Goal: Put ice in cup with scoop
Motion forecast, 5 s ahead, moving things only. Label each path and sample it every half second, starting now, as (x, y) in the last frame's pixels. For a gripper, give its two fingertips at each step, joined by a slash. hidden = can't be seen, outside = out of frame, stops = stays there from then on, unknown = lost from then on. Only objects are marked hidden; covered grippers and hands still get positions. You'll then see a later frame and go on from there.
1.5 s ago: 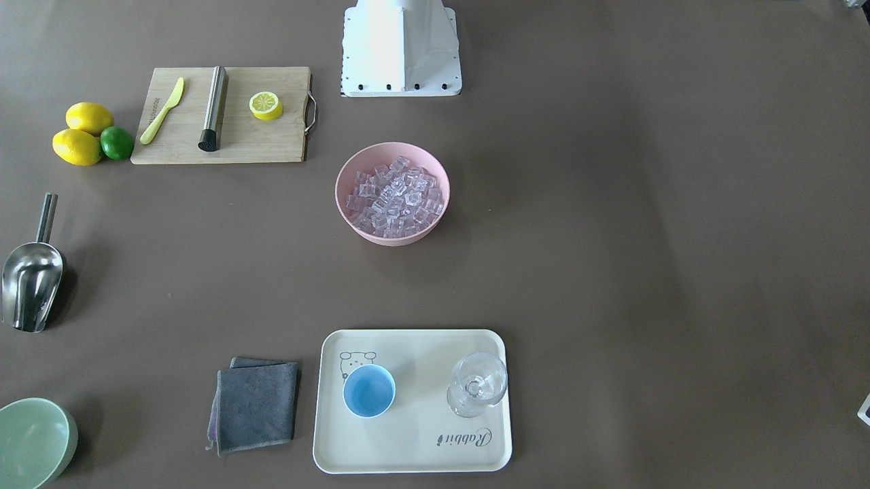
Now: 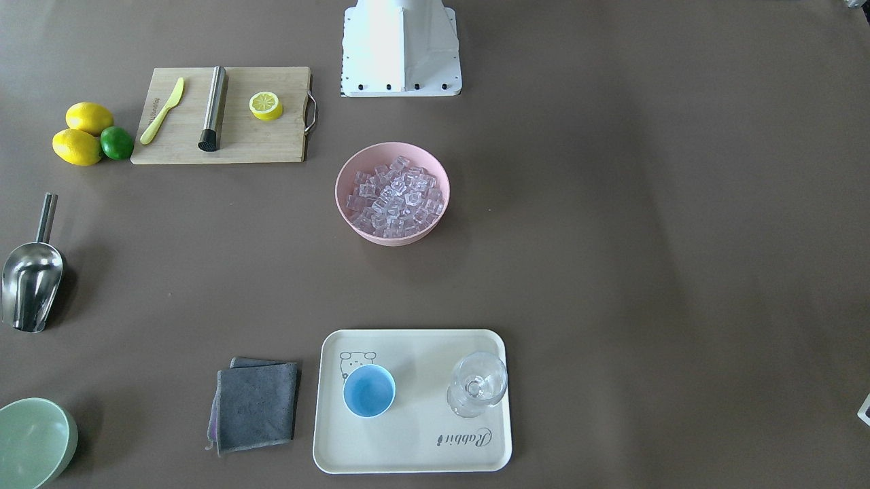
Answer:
metal ice scoop: (34, 273) (34, 273) (34, 273) (34, 273) (34, 273) (34, 273) (33, 273) (33, 273) (29, 261) (50, 245) (76, 229)
robot's left gripper: outside outside outside/(853, 195) (833, 204)/(780, 190) (794, 201)/(741, 181) (725, 200)/(677, 171) (619, 190)/(588, 151) (581, 208)/(563, 165) (547, 250)/(541, 206) (508, 253)/(507, 211) (473, 235)/(474, 193)
robot's right gripper: outside outside outside (29, 212)/outside (51, 215)/(2, 215) (62, 218)/(15, 221) (60, 229)/(34, 230) (57, 230)/(46, 230) (46, 213)/(33, 215) (35, 219)/(21, 226) (31, 207)/(20, 217)

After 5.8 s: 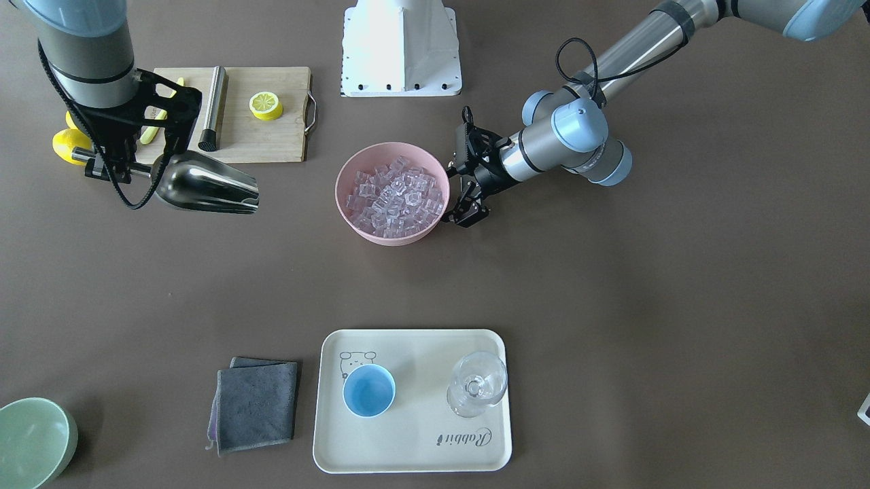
metal ice scoop: (190, 179) (233, 170) (275, 161) (293, 158) (305, 164) (316, 176) (331, 183) (345, 190) (354, 195) (351, 198) (349, 202)
robot's right gripper: (129, 169)/(125, 180) (166, 160)/(163, 172) (219, 152)/(218, 164) (243, 149)/(244, 161) (250, 153)/(251, 164) (259, 163)/(259, 175) (280, 180)/(280, 191) (294, 183)/(294, 194) (302, 185)/(302, 196) (302, 189)/(301, 199) (301, 194)/(299, 203)

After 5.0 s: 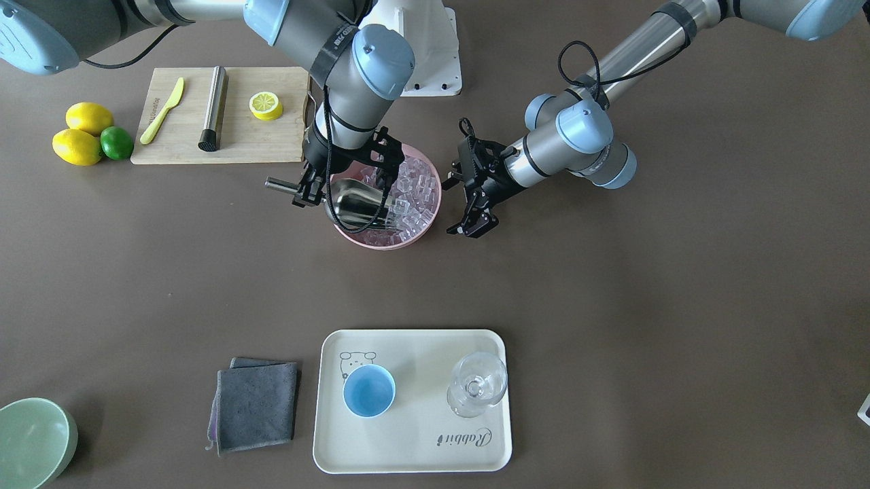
metal ice scoop: (349, 202) (349, 206) (357, 201) (366, 195) (364, 186) (342, 184) (302, 192) (268, 232) (255, 275) (273, 297) (292, 319)
clear ice cubes: (402, 212) (406, 216) (410, 211) (414, 205) (400, 194) (364, 192) (311, 199) (274, 238) (256, 273) hidden hidden
robot's left gripper: (446, 235)/(438, 194) (443, 237)/(435, 196) (443, 238)/(432, 196) (437, 232)/(426, 191) (435, 230)/(425, 189) (434, 228)/(424, 187) (440, 230)/(430, 189) (470, 238)/(458, 195) (505, 248)/(485, 204) (576, 251)/(540, 214) (663, 264)/(613, 238)
robot's right gripper: (301, 194)/(299, 203) (300, 196)/(297, 205) (319, 193)/(315, 201) (322, 190)/(318, 198) (321, 184)/(317, 192) (309, 170)/(303, 178) (262, 181)/(255, 190) (232, 211)/(223, 220) (227, 239)/(216, 248) (255, 265)/(243, 273) (263, 267)/(251, 275)

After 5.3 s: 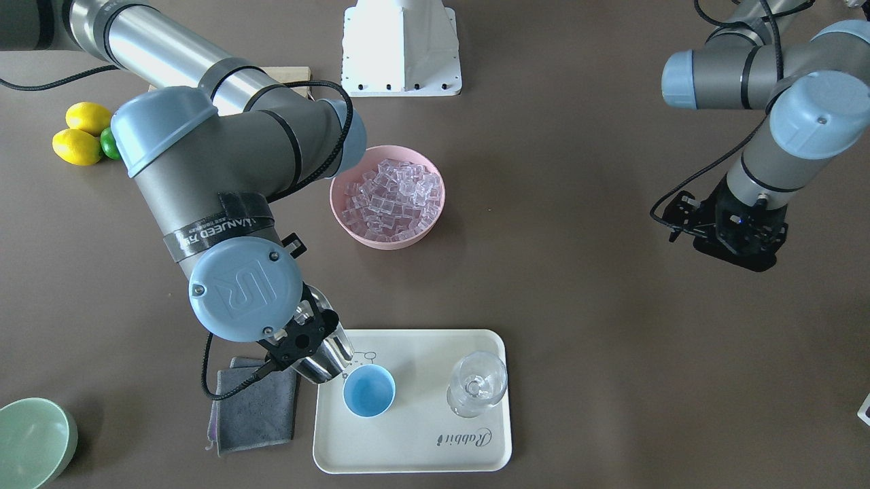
metal ice scoop: (302, 331) (305, 336) (308, 340) (293, 341) (275, 341) (233, 327) (115, 271) (13, 225) (12, 240) (11, 255) (23, 264)
robot's left gripper: (730, 260)/(673, 239) (839, 215)/(780, 207) outside outside outside outside outside outside stops
robot's right gripper: (264, 264)/(252, 273) (266, 269)/(254, 279) (265, 273)/(253, 282) (263, 274)/(251, 284) (261, 275)/(250, 285) (178, 270)/(164, 280) (56, 207)/(38, 213) (16, 166)/outside (16, 200)/(2, 200) (35, 220)/(23, 219) (57, 223)/(45, 223)

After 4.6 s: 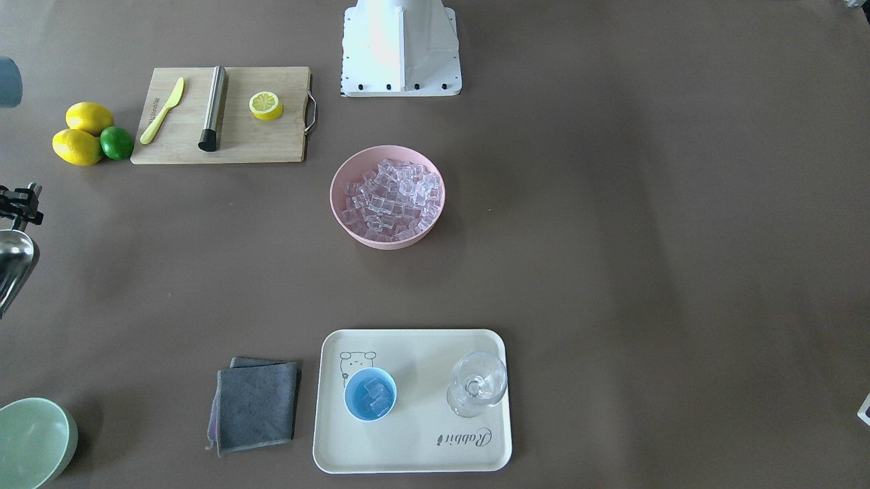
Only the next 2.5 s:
metal ice scoop: (11, 258) (26, 265) (32, 268) stops
robot's right gripper: (41, 220)/(30, 220) (60, 223)/(49, 223) (72, 223)/(41, 224) (64, 227)/(13, 229) outside outside

